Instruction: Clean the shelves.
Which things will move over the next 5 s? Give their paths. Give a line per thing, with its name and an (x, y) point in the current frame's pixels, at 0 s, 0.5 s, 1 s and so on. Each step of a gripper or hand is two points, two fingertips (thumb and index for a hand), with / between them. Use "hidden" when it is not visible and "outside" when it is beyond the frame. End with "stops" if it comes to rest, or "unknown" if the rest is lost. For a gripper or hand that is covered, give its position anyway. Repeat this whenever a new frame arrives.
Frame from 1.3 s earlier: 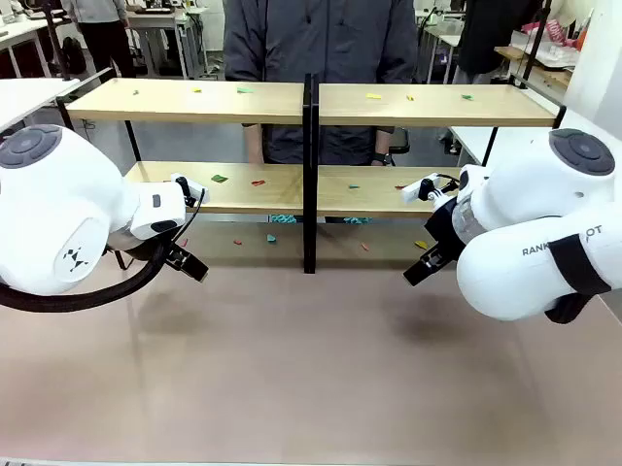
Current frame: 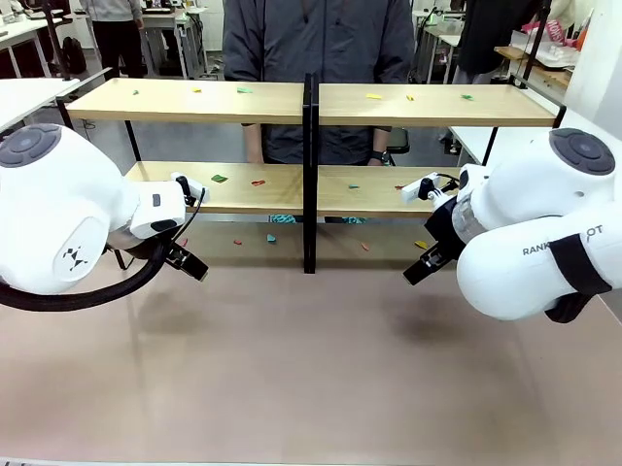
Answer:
turquoise microfiber duster: (296, 217) (298, 209) (300, 201) (301, 192) (316, 108) (290, 30) hidden hidden hidden (248, 7) (232, 13)
hand on the left: (268, 197)/(262, 209) (270, 188)/(264, 201) (272, 179)/(265, 193) (273, 170)/(266, 184) (286, 104)/(280, 116) outside outside outside outside (248, 9)/(267, 12) (230, 27)/(261, 28)
robot's left gripper: (200, 278)/(168, 257) (176, 216)/(146, 190) (22, 122)/outside outside outside outside outside stops
robot's right gripper: (434, 257)/(402, 280) (466, 212)/(434, 234) (593, 131)/(558, 159) outside outside outside outside stops

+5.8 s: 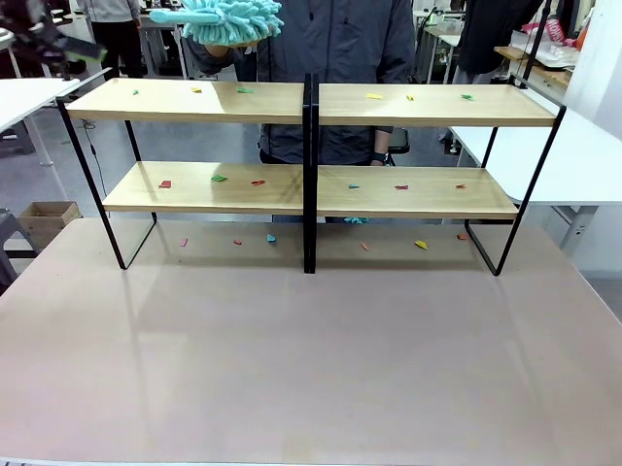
turquoise microfiber duster: (221, 20) (221, 23) (222, 23) (224, 23) (225, 23) (224, 20) (204, 15) (124, 10) (24, 3) hidden hidden
hand on the left: (216, 43)/(257, 42) (216, 45)/(257, 44) (217, 46)/(257, 46) (218, 47)/(259, 46) (218, 46)/(259, 45) (222, 42)/(261, 38) (249, 53)/(280, 41) (328, 165)/(319, 181) (295, 200)/(288, 212) (283, 215)/(276, 224) (290, 208)/(283, 217)
hand on the right: (367, 196)/(370, 210) (367, 196)/(370, 210) (367, 196)/(370, 210) (368, 196)/(371, 210) (368, 196)/(371, 210) (369, 196)/(372, 210) (374, 196)/(377, 210) (389, 197)/(393, 211) (388, 208)/(393, 218) (393, 217)/(400, 224) (394, 211)/(400, 219)
robot's left gripper: outside/(93, 56) outside/(126, 63) outside/(193, 56) outside/(208, 53) (218, 16)/(218, 33) (219, 17)/(219, 31) (218, 23)/(218, 32) (127, 6)/(128, 15) outside outside outside

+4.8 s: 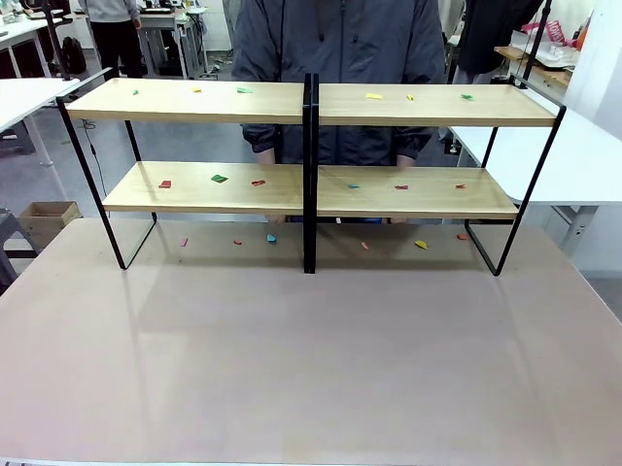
turquoise microfiber duster: hidden hidden hidden (44, 87) (78, 213) (93, 246) (136, 197) (188, 210) (217, 208) (235, 188) (250, 186)
turquoise microfiber duster: hidden hidden (344, 167) (338, 68) (296, 41) (280, 55) (225, 54) (172, 55) (143, 54) (129, 53) (126, 53)
light green paper scrap: (244, 90) (244, 90) (244, 90) (244, 90) (244, 90) (244, 90) (197, 91) hidden hidden hidden (47, 266)
hand on the left: (284, 215)/(277, 223) (298, 197)/(292, 208) (311, 136)/(307, 149) (306, 41)/(303, 53) (283, 10)/(277, 21) (275, 14)/(264, 19) (244, 13)/(233, 19) (204, 15)/(194, 19) (184, 19)/(172, 19) (175, 22)/(162, 20) (172, 23)/(161, 20)
hand on the right: (392, 217)/(398, 223) (397, 203)/(402, 214) (405, 193)/(409, 207) (407, 191)/(410, 205) (398, 190)/(400, 204) stops
robot's left gripper: outside outside outside outside outside outside (78, 225)/(77, 231) (192, 253)/(188, 257) (194, 252)/(190, 256) (226, 220)/(221, 223) (252, 218)/(247, 221)

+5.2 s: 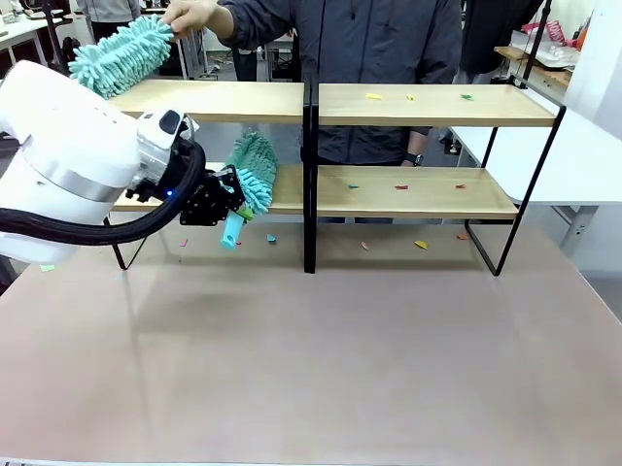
turquoise microfiber duster: (249, 184) (230, 186) (192, 199) (168, 215) (150, 223) (139, 231) (129, 253) (77, 223) (3, 52) (5, 41) (38, 126)
turquoise microfiber duster: (128, 52) (119, 14) (148, 39) (133, 26) (168, 27) (212, 51) (154, 47) (133, 33) (126, 74) (292, 212) hidden
hand on the left: (174, 23)/(162, 20) (175, 6)/(171, 16) (189, 11)/(181, 12) (188, 11)/(182, 16) (208, 8)/(201, 14) (230, 13)/(218, 14) (197, 19)/(189, 17) (185, 21)/(179, 24) (194, 68)/(188, 74) (292, 181)/(284, 190) (287, 195)/(280, 204)
hand on the right: (396, 193)/(398, 207) (396, 193)/(398, 207) (401, 193)/(404, 207) (407, 193)/(410, 207) (409, 193)/(412, 207) (410, 193)/(413, 207) (410, 193)/(413, 207) (409, 193)/(412, 207) (410, 194)/(413, 208) (418, 196)/(421, 210) (410, 205)/(414, 215)
robot's left gripper: (250, 217)/(246, 220) (239, 221)/(234, 225) (201, 240)/(195, 243) (177, 269)/(170, 273) (160, 240)/(153, 245) (153, 265)/(145, 269) (92, 306)/(85, 308) outside outside outside outside

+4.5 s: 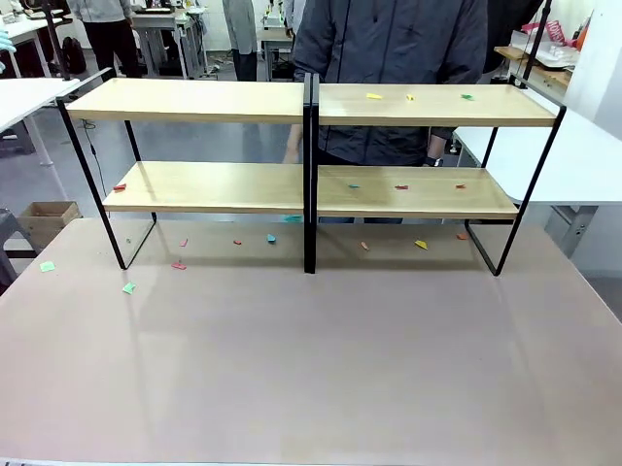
turquoise microfiber duster: (5, 41) (38, 126) (72, 211) (86, 234) (94, 218) (125, 209) (148, 202) (140, 204) (133, 206) (152, 214) (96, 259)
turquoise microfiber duster: (292, 212) hidden hidden hidden (297, 197) (330, 102) (364, 30) (408, 48) (452, 66) (495, 70) (470, 45)
square red paper scrap: (120, 187) (120, 187) (120, 187) hidden hidden hidden hidden hidden (135, 254) hidden hidden
yellow paper scrap: (373, 96) (373, 96) (373, 96) (373, 96) (373, 96) (373, 96) (373, 96) hidden hidden hidden (493, 271)
small yellow paper scrap: (410, 97) (410, 97) (410, 97) (410, 97) (410, 97) (410, 97) (410, 97) hidden hidden hidden (506, 234)
green paper scrap: (467, 97) (467, 97) (467, 97) (467, 97) (467, 97) (467, 97) (467, 97) hidden hidden hidden (504, 229)
hand on the left: (292, 181)/(284, 190) (287, 195)/(280, 204) (283, 209)/(276, 218) (283, 205)/(276, 215) (288, 175)/(282, 188) (302, 93)/(298, 106) (324, 29)/(321, 42) (377, 34)/(373, 49) (429, 40)/(424, 55) (452, 42)/(452, 56) (414, 44)/(413, 55)
hand on the right: (418, 196)/(421, 210) (410, 205)/(414, 215) (402, 213)/(408, 221) (400, 209)/(405, 218) (402, 198)/(406, 211) (406, 194)/(410, 208) (409, 191)/(413, 205) stops
robot's left gripper: outside outside outside outside (47, 268)/(43, 271) (137, 240)/(132, 243) (144, 245)/(138, 248) (142, 241)/(136, 245) (152, 229)/(147, 234) (156, 245)/(150, 248) (16, 334)/(12, 335)

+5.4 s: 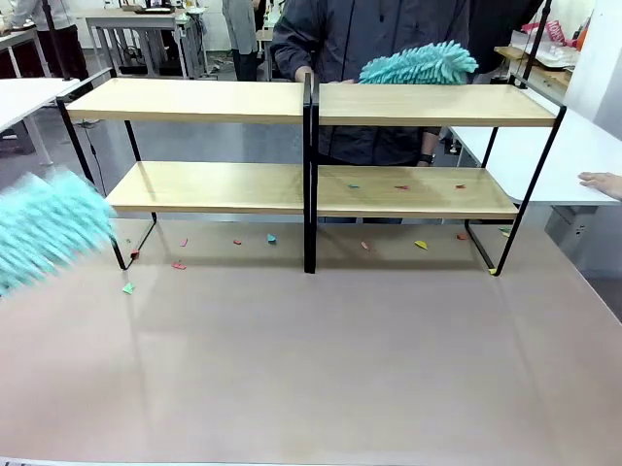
turquoise microfiber duster: (44, 231) (42, 224) (40, 217) (39, 210) (37, 203) (70, 245) (83, 258) (83, 256) (85, 251) (95, 244) (192, 280)
turquoise microfiber duster: (408, 72) (382, 106) (355, 140) (329, 174) (303, 209) (313, 166) (331, 139) (332, 168) (365, 221) (440, 221) (404, 215)
yellow paper scrap: (421, 245) (421, 245) (421, 245) (421, 245) (421, 245) (421, 245) (421, 245) (421, 245) (430, 244) (478, 242) (488, 242)
orange paper scrap: (462, 237) (462, 237) (462, 237) (462, 237) (462, 237) (462, 237) (462, 237) (462, 237) (462, 237) hidden (479, 238)
hand on the left: (350, 83)/(340, 92) (334, 107)/(325, 117) (318, 131)/(311, 143) (303, 155)/(296, 168) (287, 180)/(281, 193) (297, 133)/(293, 146) (306, 82)/(300, 96) (332, 113)/(326, 125) (382, 160)/(374, 171) (419, 158)/(412, 168) (392, 156)/(384, 165)
hand on the right: (413, 191)/(416, 205) (411, 193)/(414, 206) (408, 194)/(411, 208) (405, 196)/(409, 209) (403, 198)/(407, 210) (398, 194)/(402, 208) (412, 191)/(415, 205) (417, 188)/(420, 202) (419, 185)/(422, 199) stops
robot's left gripper: outside outside outside outside outside outside outside outside outside outside (117, 330)/(113, 331)

